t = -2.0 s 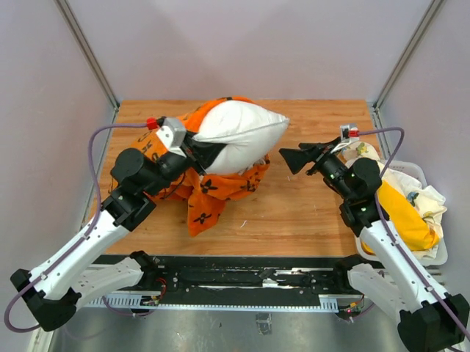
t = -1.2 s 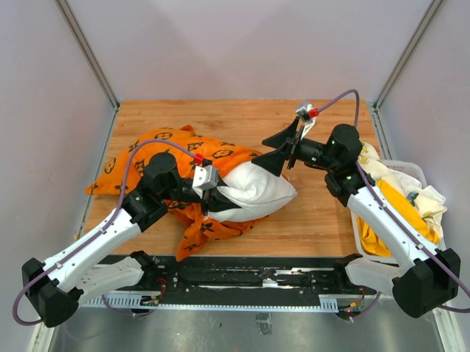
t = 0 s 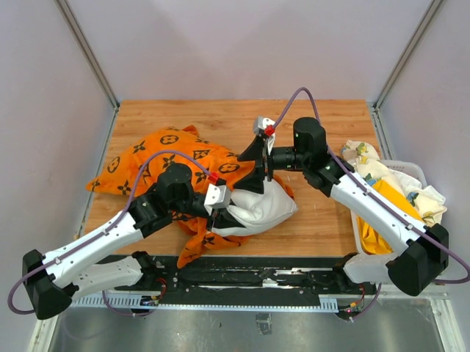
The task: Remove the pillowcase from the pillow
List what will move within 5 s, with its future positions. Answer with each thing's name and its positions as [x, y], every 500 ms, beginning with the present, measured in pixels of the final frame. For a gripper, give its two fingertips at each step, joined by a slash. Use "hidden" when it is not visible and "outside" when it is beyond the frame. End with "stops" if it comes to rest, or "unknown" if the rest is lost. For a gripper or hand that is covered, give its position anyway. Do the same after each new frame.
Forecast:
white pillow: [217, 185] [217, 185] [217, 185] [222, 185] [225, 172] [214, 149] [207, 144] [207, 142] [207, 142] [205, 145] [203, 150]
orange patterned pillowcase: [183, 180] [181, 181] [179, 181] [181, 183] [185, 176] [178, 160] [171, 153] [171, 150] [171, 150] [171, 152] [171, 155]
robot's left gripper: [249, 223]/[248, 226] [245, 224]/[244, 227] [246, 225]/[245, 228] [244, 234]/[243, 237] [258, 179]/[259, 182] [236, 144]/[239, 145] [231, 138]/[234, 139] [229, 134]/[232, 135] [235, 135]/[238, 136] [240, 146]/[243, 148] [256, 160]/[258, 162]
robot's right gripper: [233, 186]/[236, 161] [230, 193]/[231, 175] [223, 184]/[223, 183] [226, 169]/[229, 166] [286, 139]/[304, 146] [306, 136]/[318, 156] [285, 146]/[295, 167] [268, 143]/[276, 166] [253, 130]/[257, 153] [249, 125]/[251, 147] [242, 138]/[251, 158]

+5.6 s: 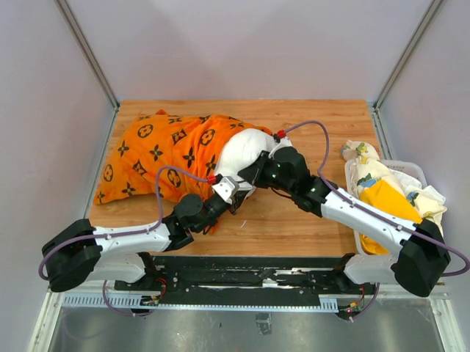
white pillow: [200, 155] [218, 160] [234, 164] [234, 165] [233, 166] [234, 164] [235, 162] [243, 162] [251, 161] [252, 161] [258, 156]
orange patterned pillowcase: [171, 158] [193, 163] [210, 167] [211, 168] [210, 169] [204, 169] [196, 170] [204, 170] [213, 168] [214, 168] [215, 162]
robot's left gripper: [249, 181]/[253, 186] [218, 153]/[239, 175] [196, 124]/[219, 133] [183, 122]/[207, 122] [191, 138]/[201, 138] [182, 137]/[182, 137] [157, 140]/[157, 140] [139, 146]/[159, 136] [151, 147]/[169, 140] [189, 147]/[206, 146] [193, 143]/[193, 143]
robot's right gripper: [240, 174]/[241, 174] [277, 173]/[278, 173] [282, 178]/[284, 178] [281, 180]/[283, 180] [280, 180]/[281, 180] [285, 173]/[286, 174] [293, 169]/[294, 170] [301, 170]/[302, 171] [307, 168]/[309, 169] stops

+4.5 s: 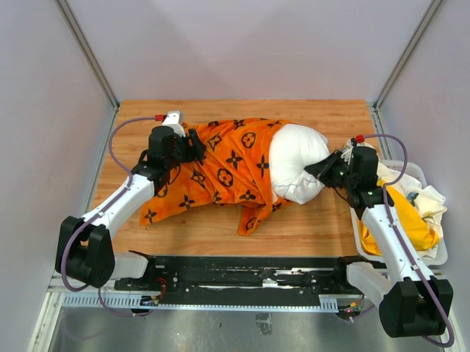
white pillow: [252, 161] [259, 156] [267, 154] [278, 153] [281, 153] [277, 153] [272, 151] [266, 148] [259, 149] [250, 155] [250, 159]
orange patterned pillowcase: [214, 168] [215, 162] [222, 158] [234, 157] [238, 157] [233, 157] [227, 155] [219, 153] [213, 156] [204, 170] [200, 177]
robot's left gripper: [189, 147]/[205, 146] [192, 142]/[192, 142] [180, 129]/[180, 129] [140, 122]/[164, 115] [199, 155]/[212, 156] [184, 151]/[184, 151] [152, 155]/[163, 150] [178, 115]/[204, 114] [222, 105]/[240, 109] [182, 119]/[182, 119] [150, 127]/[168, 119]
robot's right gripper: [308, 168]/[309, 169] [308, 166]/[309, 167] [321, 158]/[321, 159] [335, 160]/[336, 161] [336, 161]/[337, 163] [336, 161]/[337, 163] [332, 162]/[333, 163] [307, 152]/[308, 152] [306, 152]/[307, 153] [309, 153]/[310, 154] [309, 157]/[310, 157]

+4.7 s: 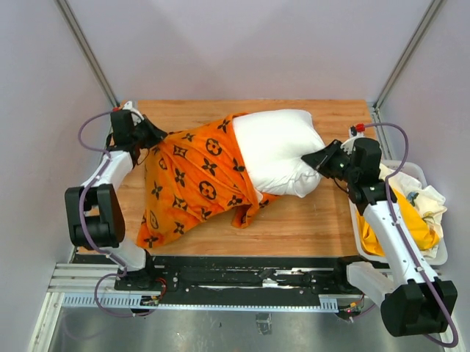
white pillow: [246, 159] [251, 159] [255, 160] [257, 161] [265, 161] [278, 156] [284, 153] [287, 145] [294, 147] [282, 150] [270, 152]
orange patterned pillowcase: [197, 180] [202, 176] [204, 177] [205, 181] [213, 179] [224, 168] [226, 160] [229, 150] [237, 153] [224, 155] [211, 157]
robot's left gripper: [165, 134]/[165, 134] [170, 110]/[192, 108] [193, 133]/[206, 135] [176, 143]/[176, 143] [155, 139]/[176, 135] [206, 139]/[225, 141] [205, 128]/[205, 128] [195, 108]/[201, 107] [190, 124]/[213, 123] [199, 143]/[204, 142] [158, 147]/[158, 147]
robot's right gripper: [306, 157]/[307, 158] [309, 156]/[310, 157] [308, 156]/[309, 157] [317, 156]/[318, 157] [332, 158]/[333, 159] [337, 158]/[338, 159] [339, 157]/[340, 158] [339, 155]/[340, 156] [343, 154]/[344, 155] [338, 153]/[340, 154] [326, 157]/[328, 158]

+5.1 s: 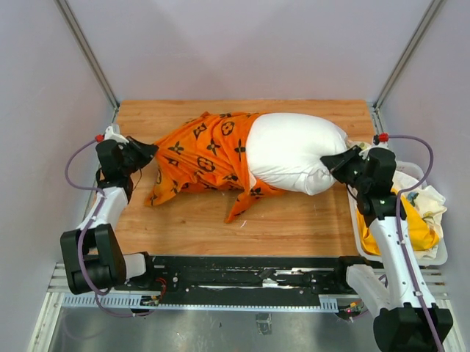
white pillow: [267, 153] [274, 151] [276, 151] [277, 154] [277, 153] [275, 150] [273, 148] [269, 148] [257, 145] [252, 142] [252, 142]
orange patterned pillowcase: [209, 158] [221, 159] [218, 160] [216, 162] [216, 162] [216, 161] [216, 160] [211, 161] [198, 161] [192, 157] [193, 158]
robot's left gripper: [155, 147]/[155, 146] [211, 137]/[233, 144] [238, 168]/[262, 177] [240, 180]/[242, 181] [211, 187]/[221, 186] [186, 166]/[210, 166] [207, 131]/[233, 133] [219, 129]/[241, 132] [171, 138]/[187, 134] [177, 100]/[202, 100] [217, 69]/[241, 75]
robot's right gripper: [326, 158]/[327, 159] [328, 156]/[330, 157] [326, 156]/[328, 157] [329, 161]/[330, 162] [329, 161]/[331, 162] [327, 152]/[329, 153] [322, 151]/[323, 152] [320, 152]/[321, 153] [317, 151]/[318, 151] [298, 144]/[300, 145] [295, 146]/[297, 146]

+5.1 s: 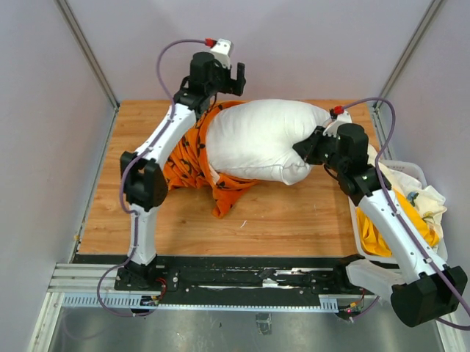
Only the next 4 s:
white pillow: [252, 142] [247, 150] [239, 155] [267, 158] [302, 152] [313, 145] [319, 140] [315, 136] [308, 134]
orange patterned pillowcase: [193, 158] [192, 166] [182, 184] [204, 178] [232, 164] [239, 149] [247, 144] [243, 143] [239, 142]
robot's left gripper: [221, 74]/[244, 81] [230, 117]/[230, 117] [171, 124]/[172, 124] [176, 98]/[202, 97] [247, 164]/[269, 179] [246, 183]/[268, 196] [208, 166]/[208, 166] [176, 158]/[196, 152] [183, 154]/[204, 150]
robot's right gripper: [295, 146]/[296, 146] [294, 154]/[296, 154] [302, 158]/[304, 158] [325, 159]/[327, 160] [357, 162]/[359, 163] [358, 155]/[359, 156] [352, 142]/[354, 143] [341, 138]/[343, 139] [334, 136]/[335, 137]

